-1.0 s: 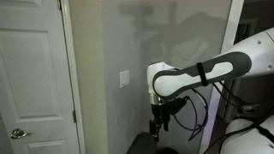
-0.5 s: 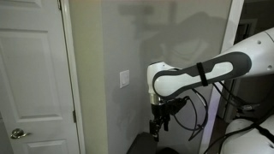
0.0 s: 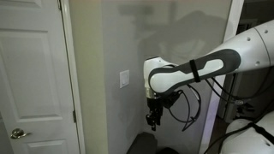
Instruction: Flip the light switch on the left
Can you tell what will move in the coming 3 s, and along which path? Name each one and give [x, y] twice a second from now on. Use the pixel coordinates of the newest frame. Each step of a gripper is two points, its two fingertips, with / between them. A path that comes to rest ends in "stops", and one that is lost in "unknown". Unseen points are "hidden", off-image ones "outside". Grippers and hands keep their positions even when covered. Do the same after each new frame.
black robot gripper: [154, 130]/[158, 125] [140, 113]/[141, 112] [135, 102]/[136, 101] [131, 92]/[132, 91] [129, 88]/[129, 88] [126, 87]/[127, 86] [123, 85]/[125, 85]

